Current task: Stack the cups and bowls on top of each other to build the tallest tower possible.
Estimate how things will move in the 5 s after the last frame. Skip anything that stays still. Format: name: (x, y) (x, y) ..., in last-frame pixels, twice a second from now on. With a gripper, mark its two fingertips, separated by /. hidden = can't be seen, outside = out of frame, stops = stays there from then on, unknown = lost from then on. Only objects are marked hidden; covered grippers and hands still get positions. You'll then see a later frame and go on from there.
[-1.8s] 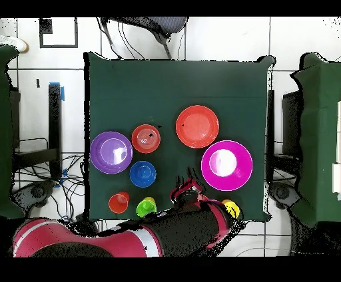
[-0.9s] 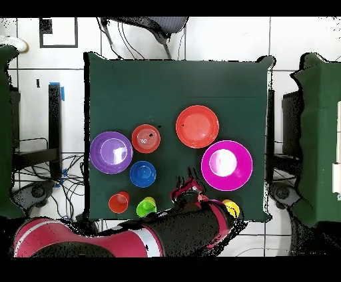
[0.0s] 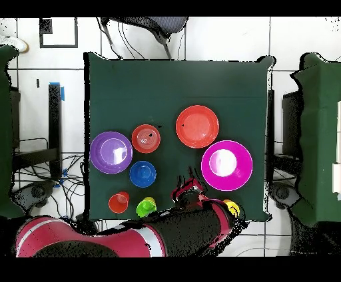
gripper: (181, 175)/(188, 170) (181, 175)/(188, 169) (180, 175)/(188, 169) (180, 175)/(188, 169) (179, 175)/(187, 169) (176, 173)/(183, 168) (169, 172)/(176, 166) (164, 172)/(171, 166) stops

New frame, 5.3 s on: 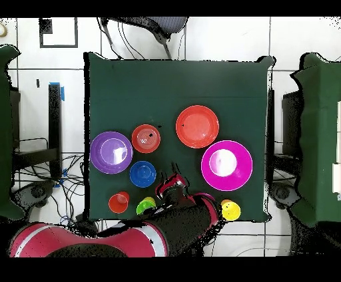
small blue bowl: (143, 174) (143, 174) (143, 174) (143, 174) (143, 174) (143, 174) (143, 174) (144, 177) (146, 181) (148, 182) (149, 183)
gripper: (163, 172)/(170, 166) (163, 171)/(171, 165) (162, 169)/(170, 164) (160, 171)/(168, 166) (155, 177)/(162, 171) (151, 180)/(158, 174) (151, 180)/(158, 175) (150, 180)/(157, 175) (151, 184)/(158, 178) stops

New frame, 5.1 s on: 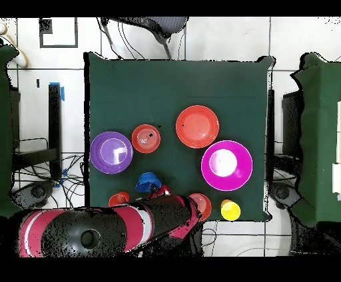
small blue bowl: (149, 183) (147, 183) (147, 181) (146, 181) (156, 195) (160, 191) (163, 184) (166, 180) hidden hidden hidden
gripper: (153, 185)/(160, 180) (155, 184)/(158, 181) (155, 183)/(157, 182) (155, 184)/(157, 182) (165, 193)/(165, 193) (171, 190)/(171, 190) (173, 184)/(173, 184) (178, 182)/(178, 182) (186, 189)/(186, 189) (191, 187)/(191, 187) (193, 182)/(193, 182)

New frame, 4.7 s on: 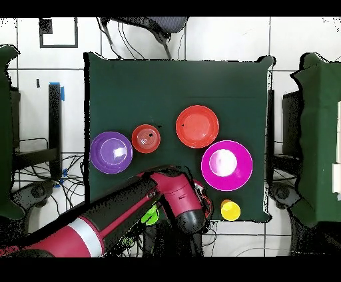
small blue bowl: hidden hidden (175, 180) hidden (160, 185) (157, 189) (158, 189) (159, 185) (161, 180) stops
gripper: (192, 185)/(192, 185) (193, 180)/(193, 180) (189, 176)/(189, 176) (182, 175)/(182, 175) (170, 181)/(170, 181) (166, 183)/(166, 183) (166, 180)/(166, 180) (168, 176)/(168, 176) (170, 171)/(170, 171) stops

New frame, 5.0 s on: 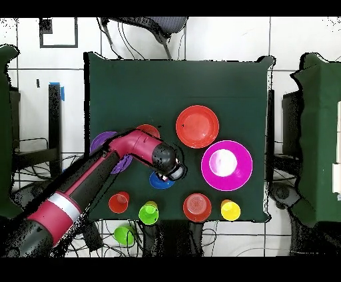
small blue bowl: (162, 179) (164, 180) (170, 182) (170, 180) stops
gripper: (172, 170)/(172, 170) (174, 172)/(174, 172) (179, 174)/(179, 174) (180, 176)/(182, 174) (180, 181)/(186, 174) (179, 181)/(186, 174) (177, 171)/(184, 165) (178, 163)/(186, 156) (190, 157)/(198, 151) (209, 156)/(217, 149) (213, 165)/(222, 157)

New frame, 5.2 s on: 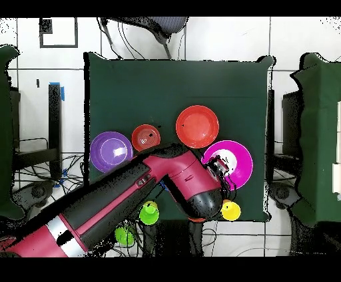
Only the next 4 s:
gripper: (211, 166)/(220, 158) (205, 166)/(213, 159) (201, 168)/(209, 161) (200, 169)/(207, 161) (196, 166)/(204, 160) (194, 166)/(201, 160) (200, 166)/(207, 160) (205, 166)/(213, 160) (205, 170)/(212, 164)

